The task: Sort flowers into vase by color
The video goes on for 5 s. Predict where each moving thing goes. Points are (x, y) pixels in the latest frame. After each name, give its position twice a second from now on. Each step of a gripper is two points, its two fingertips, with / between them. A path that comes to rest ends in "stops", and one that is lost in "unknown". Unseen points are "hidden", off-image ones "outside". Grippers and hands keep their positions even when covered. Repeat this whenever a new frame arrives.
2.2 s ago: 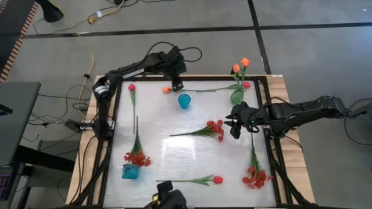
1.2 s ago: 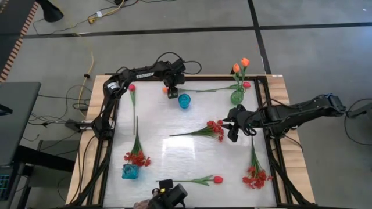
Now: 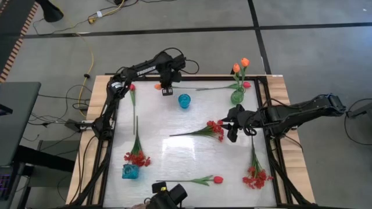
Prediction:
orange tulip: (178, 87) (177, 81) (177, 84) (177, 86) (178, 88) (178, 90) (178, 95) (176, 106) (196, 96) (222, 81) (247, 66)
robot's left gripper: (165, 88)/(165, 88) (165, 83)/(165, 83) (163, 87)/(163, 88) (162, 92)/(162, 93) (163, 95)/(163, 95) (163, 96)/(163, 96) (163, 96)/(163, 97) (164, 86)/(164, 94) (159, 66)/(160, 75) (163, 71)/(165, 79) (164, 72)/(166, 80)
robot's right gripper: (219, 126)/(221, 121) (216, 124)/(218, 119) (206, 114)/(207, 107) (187, 97)/(188, 91) (187, 91)/(187, 87) (188, 87)/(187, 83) (186, 87)/(186, 87) (186, 102)/(186, 101) (197, 98)/(197, 98) (224, 84)/(225, 84) (241, 74)/(242, 74)

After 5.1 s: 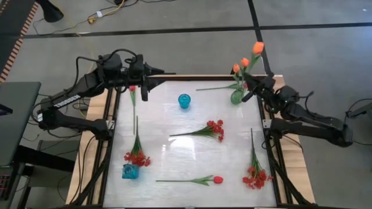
orange tulip: (252, 63) (258, 62) (259, 61) (255, 60) (248, 65) (242, 75) stops
robot's left gripper: (164, 72)/(166, 79) (164, 72)/(166, 79) (164, 72)/(166, 79) (164, 73)/(166, 80) (164, 75)/(166, 82) (164, 75)/(166, 82) (164, 75)/(165, 82) (162, 85)/(163, 91) (177, 112)/(177, 119) (189, 125)/(188, 132) (188, 130)/(188, 136)
robot's right gripper: (243, 73)/(244, 73) (248, 71)/(249, 71) (248, 70)/(249, 69) (246, 69)/(246, 69) (243, 70)/(245, 70) (238, 74)/(243, 72) (240, 79)/(245, 76) (237, 86)/(241, 82) (225, 106)/(227, 100) (220, 126)/(222, 120) (221, 131)/(222, 125)

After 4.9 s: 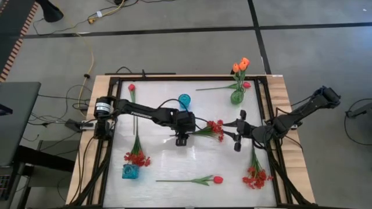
red flower bunch: (206, 131) (206, 133) (206, 123) (204, 97) (183, 76) (183, 78) (188, 85) (194, 92) stops
robot's left gripper: (189, 129)/(189, 136) (187, 133)/(187, 138) (190, 133)/(190, 133) (183, 107)/(183, 107) (171, 94)/(171, 95) (154, 115)/(154, 115) (174, 118)/(174, 118) (185, 117)/(185, 117) (185, 115)/(185, 115) stops
robot's right gripper: (221, 131)/(222, 125) (221, 131)/(222, 125) (221, 131)/(222, 125) (220, 130)/(222, 124) (220, 126)/(221, 120) (210, 124)/(211, 118) (189, 121)/(190, 111) (187, 118)/(187, 107) (187, 115)/(187, 104) (185, 112)/(185, 102) (182, 110)/(183, 104)

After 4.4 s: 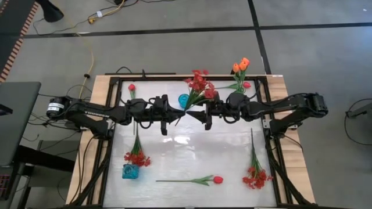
red flower bunch: (196, 92) (196, 93) (195, 94) (194, 98) (194, 98) (194, 98) (194, 98) (186, 97) (175, 97) (162, 105) (144, 142)
robot's left gripper: (185, 113)/(185, 113) (185, 113)/(185, 113) (185, 114)/(185, 115) (185, 117)/(184, 122) (184, 120)/(184, 122) (184, 119)/(184, 121) (184, 119)/(184, 120) (184, 119)/(184, 119) (180, 116)/(180, 116) (158, 126)/(158, 126) (142, 158)/(142, 158)
robot's right gripper: (186, 112)/(187, 102) (182, 110)/(182, 102) (183, 108)/(183, 107) (183, 114)/(183, 113) (183, 115)/(183, 114) (183, 114)/(183, 113) (183, 114)/(183, 112) (183, 114)/(183, 112) (184, 117)/(184, 108) (187, 121)/(187, 111) (187, 122)/(187, 112)

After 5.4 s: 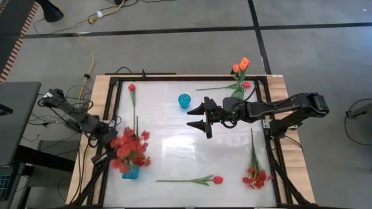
red flower bunch: (130, 152) (128, 158) (127, 165) (126, 171) (139, 164) (134, 168) (130, 173) stops
robot's left gripper: (128, 165)/(128, 165) (126, 168)/(126, 168) (125, 171)/(125, 171) (128, 170)/(128, 170) (133, 166)/(132, 167) (133, 166)/(130, 169) (128, 160)/(126, 163) (119, 151)/(118, 154) (128, 128)/(128, 131) (137, 117)/(137, 119) (146, 120)/(147, 122)
robot's right gripper: (187, 124)/(187, 114) (187, 127)/(187, 116) (187, 126)/(187, 116) (186, 120)/(188, 110) (187, 121)/(188, 111) (187, 124)/(188, 115) (187, 126)/(188, 115) (188, 126)/(188, 114) (204, 124)/(204, 113) (228, 136)/(227, 125) (248, 146)/(241, 137)

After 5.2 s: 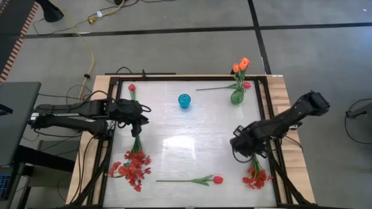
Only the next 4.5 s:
red flower bunch: (256, 168) (256, 168) (251, 170) (245, 172) (240, 174) (220, 144) (201, 114) (192, 101) (190, 98) (188, 97)
robot's left gripper: (148, 120)/(149, 122) (149, 120)/(149, 122) (149, 120)/(149, 122) (149, 120)/(149, 122) (149, 121)/(149, 123) (152, 120)/(152, 122) (160, 113)/(160, 116) (171, 113)/(170, 119) (175, 108)/(174, 116) (175, 102)/(176, 110)
robot's right gripper: (256, 148)/(247, 141) (260, 152)/(250, 148) (256, 152)/(248, 149) (248, 153)/(248, 153) (244, 155)/(243, 155) (223, 144)/(223, 143) (196, 127)/(196, 126) (184, 115)/(184, 114) (182, 112)/(182, 112) (182, 112)/(182, 111)

